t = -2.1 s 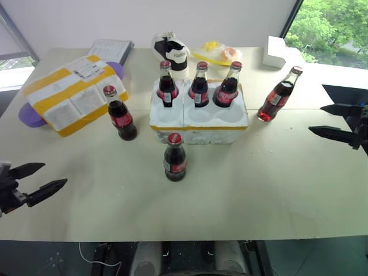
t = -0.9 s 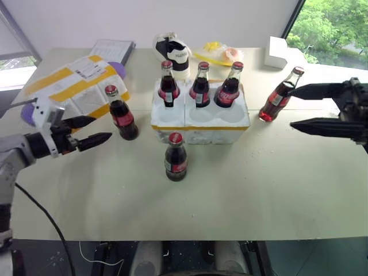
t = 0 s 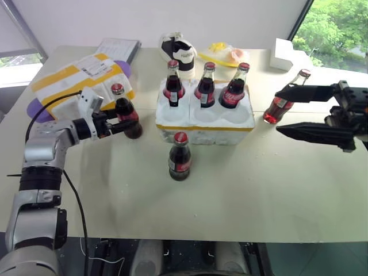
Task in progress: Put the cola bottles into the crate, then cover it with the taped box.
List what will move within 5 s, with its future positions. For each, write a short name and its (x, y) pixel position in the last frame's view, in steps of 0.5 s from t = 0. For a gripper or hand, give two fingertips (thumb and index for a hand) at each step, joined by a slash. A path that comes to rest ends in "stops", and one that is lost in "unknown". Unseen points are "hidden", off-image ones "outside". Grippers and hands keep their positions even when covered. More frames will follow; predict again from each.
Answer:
glass cola bottle: (127, 113) (128, 101) (150, 82) (173, 89) (171, 106) stops
glass cola bottle: (180, 158) (180, 158) (180, 158) (180, 158) (180, 158) (180, 158) (180, 158) (179, 158) (185, 139) (204, 91) (209, 85)
left gripper: (126, 111)/(139, 121) (128, 99)/(140, 110) (152, 81)/(160, 96) (176, 86)/(180, 104) (167, 98)/(170, 120) (135, 109)/(136, 133) (137, 133)/(139, 159) (139, 131)/(140, 157) (139, 129)/(141, 155) (142, 126)/(144, 152) (145, 121)/(147, 147)
right gripper: (275, 94)/(275, 128) (274, 94)/(275, 127) (276, 99)/(273, 130) (276, 102)/(270, 132) (267, 107)/(260, 136) (245, 129)/(239, 156) (203, 148)/(199, 173) (184, 150)/(180, 176) (181, 133)/(176, 156) (201, 91)/(192, 108) (212, 82)/(201, 97)
human hand: outside outside (358, 87)/(353, 86) (352, 89)/(346, 89) outside (351, 91)/(345, 90) stops

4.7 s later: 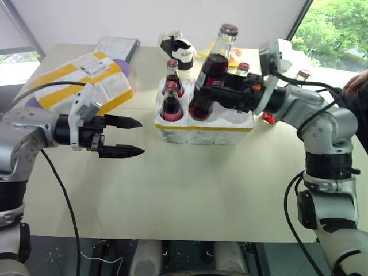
glass cola bottle: (212, 76) (207, 90) (203, 104) stops
glass cola bottle: (285, 99) (284, 98) (283, 97) (280, 97) (279, 97) (279, 97) (279, 96) (280, 77) (268, 66) (242, 93) (234, 108)
left gripper: (143, 125)/(145, 151) (146, 119)/(149, 145) (150, 113)/(152, 139) (160, 109)/(162, 137) (166, 108)/(168, 137) (165, 108)/(167, 137) (162, 107)/(166, 136) (161, 107)/(165, 136) (160, 108)/(164, 136) stops
right gripper: (210, 75)/(200, 90) (213, 87)/(201, 102) (217, 99)/(203, 114) (273, 98)/(251, 109) (298, 99)/(274, 106) (293, 95)/(271, 101) (288, 91)/(268, 97) (281, 74)/(264, 81) (264, 65)/(248, 75) (239, 90)/(225, 103) (240, 99)/(223, 115)

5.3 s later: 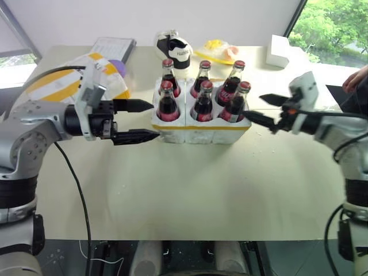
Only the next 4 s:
white foam box with yellow tape: (77, 91) (77, 92) (81, 90) (81, 90) (81, 89) (86, 67) (141, 28) (208, 51) (220, 68)
left gripper: (154, 106)/(160, 134) (82, 108)/(97, 129) (32, 108)/(38, 120) (40, 104)/(46, 115) (42, 105)/(45, 112) (43, 82)/(46, 89) (80, 40)/(83, 48) (144, 47)/(144, 55) (160, 51)/(159, 59)
right gripper: (259, 97)/(241, 112) (271, 89)/(265, 120) (254, 79)/(253, 115) (259, 81)/(257, 119) (267, 82)/(264, 118) (272, 98)/(267, 131) (285, 105)/(277, 134) (291, 104)/(281, 131) (295, 102)/(283, 127)
human hand: (349, 89)/(343, 88) (350, 87)/(343, 86) outside outside (357, 88)/(351, 87) (352, 93)/(345, 92) (351, 95)/(345, 93) stops

